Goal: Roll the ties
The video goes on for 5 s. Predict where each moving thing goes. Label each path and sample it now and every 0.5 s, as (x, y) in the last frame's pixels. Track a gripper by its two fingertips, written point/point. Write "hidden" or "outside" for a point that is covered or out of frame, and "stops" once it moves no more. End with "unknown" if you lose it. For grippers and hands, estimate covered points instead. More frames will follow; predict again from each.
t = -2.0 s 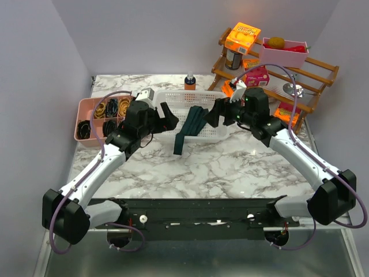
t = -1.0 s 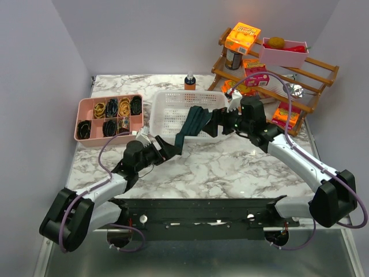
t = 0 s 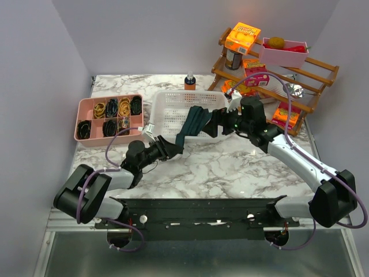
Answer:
dark green tie: (193, 124) (193, 122) (191, 122) (184, 124) (184, 124) (180, 125) (179, 126) (172, 129) (165, 135) (160, 136) (204, 130)
robot's left gripper: (180, 147)/(183, 147) (183, 126)/(183, 126) (181, 119)/(181, 119) (173, 114)/(173, 114) (171, 115)/(171, 115) (167, 116)/(167, 116) (168, 121)/(168, 121) (164, 129)/(164, 129) (156, 143)/(156, 143) (149, 156)/(149, 156) (166, 144)/(166, 144)
robot's right gripper: (203, 129)/(217, 123) (202, 123)/(217, 119) (192, 119)/(203, 121) (187, 120)/(198, 126) (186, 124)/(196, 132) (185, 133)/(195, 143) (181, 132)/(189, 145) (172, 123)/(178, 138) (160, 132)/(166, 144) (163, 125)/(163, 126) (221, 96)/(221, 96)

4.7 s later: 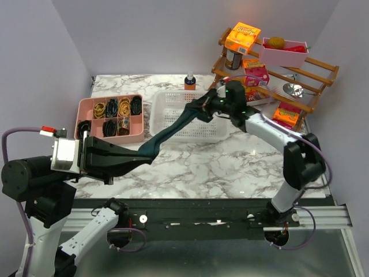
dark green tie: (175, 128) (230, 131) (257, 147) (245, 161) (236, 167) (233, 167) (235, 165) (236, 164) (231, 164) (228, 164) (228, 164)
robot's left gripper: (152, 155)/(152, 155) (187, 136)/(187, 136) (230, 149)/(230, 149) (212, 165)/(212, 165) (196, 170)/(196, 170) (183, 168)/(183, 168) (178, 163)/(178, 163) (170, 167)/(170, 167) (144, 164)/(160, 169) (146, 156)/(163, 160) (171, 162)/(186, 163)
robot's right gripper: (187, 106)/(187, 107) (243, 106)/(243, 106) (271, 129)/(271, 129) (256, 162)/(258, 166) (249, 155)/(257, 168) (245, 164)/(253, 177) (240, 164)/(249, 176) (232, 150)/(244, 157) (224, 153)/(238, 158) (225, 157)/(238, 159) (228, 158)/(242, 159)

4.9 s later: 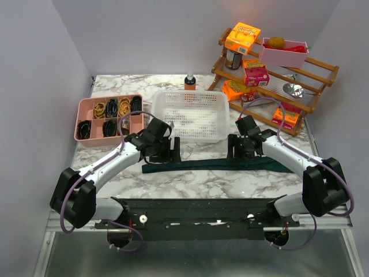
robot's left gripper: (165, 161)/(180, 162) (195, 169)/(202, 171) (219, 178)/(219, 178) (223, 177)/(223, 177) (225, 175)/(225, 175) (225, 176)/(225, 176) (203, 165)/(215, 169) (148, 149)/(162, 144) (141, 168)/(151, 160) stops
robot's right gripper: (228, 159)/(241, 159) (228, 155)/(241, 155) (225, 156)/(239, 156) (230, 161)/(244, 162) (233, 161)/(246, 163) (230, 168)/(243, 168) (227, 161)/(238, 162) (218, 168)/(218, 168) (217, 167)/(217, 167) (210, 159)/(210, 159) (164, 162)/(164, 162)

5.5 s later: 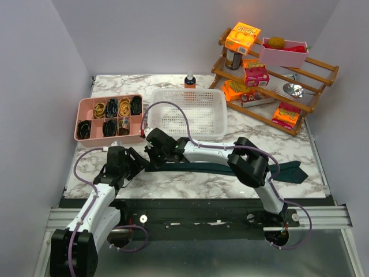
robot's left gripper: (139, 169)/(148, 161) (141, 168)/(148, 162) (146, 165)/(150, 162) (146, 165)/(150, 162) (148, 164)/(149, 163) (148, 163)/(148, 163) (148, 160)/(148, 160) (152, 158)/(152, 158) (159, 157)/(159, 157) (160, 157)/(160, 157) (158, 155)/(158, 155)
robot's right gripper: (151, 165)/(151, 165) (153, 165)/(153, 165) (154, 161)/(154, 161) (157, 164)/(157, 164) (156, 164)/(156, 164) (157, 164)/(157, 164) (159, 163)/(159, 163) (158, 165)/(158, 165) (160, 164)/(160, 164) (160, 165)/(160, 165) (163, 158)/(163, 158)

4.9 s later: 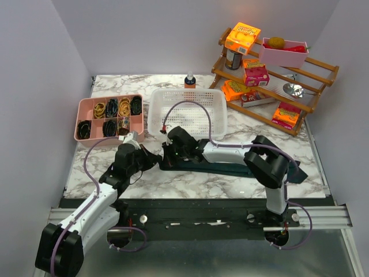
robot's left gripper: (159, 156)/(159, 156) (156, 155)/(156, 155) (164, 159)/(164, 159) (170, 164)/(172, 164) (172, 160)/(176, 159) (175, 163)/(175, 163) (174, 161)/(175, 161) (160, 158)/(168, 155) (156, 166)/(163, 162) (160, 165)/(166, 161) (160, 164)/(166, 161)
robot's right gripper: (163, 163)/(163, 163) (170, 153)/(170, 153) (179, 159)/(179, 159) (181, 161)/(181, 161) (182, 161)/(182, 161) (182, 161)/(182, 161) (181, 161)/(181, 161) (178, 163)/(178, 163) (174, 165)/(174, 165) (174, 162)/(174, 162) (172, 155)/(172, 155)

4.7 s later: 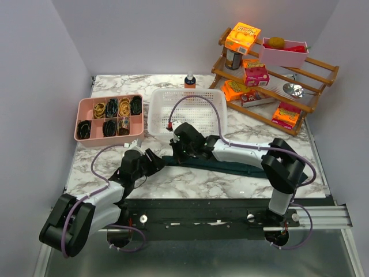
robot's left gripper: (160, 164)/(167, 161) (160, 162)/(167, 159) (163, 159)/(169, 157) (167, 156)/(167, 156) (163, 160)/(163, 160) (159, 159)/(159, 159) (162, 159)/(162, 159) (168, 159)/(168, 159) (169, 159)/(169, 159) (165, 160)/(165, 160) (156, 159)/(156, 159)
robot's right gripper: (174, 158)/(174, 158) (174, 159)/(174, 159) (175, 158)/(175, 158) (175, 157)/(175, 157) (173, 158)/(173, 158) (172, 161)/(172, 161) (170, 163)/(170, 163) (170, 164)/(170, 164) (169, 165)/(169, 165) (170, 160)/(170, 160) (181, 148)/(181, 148)

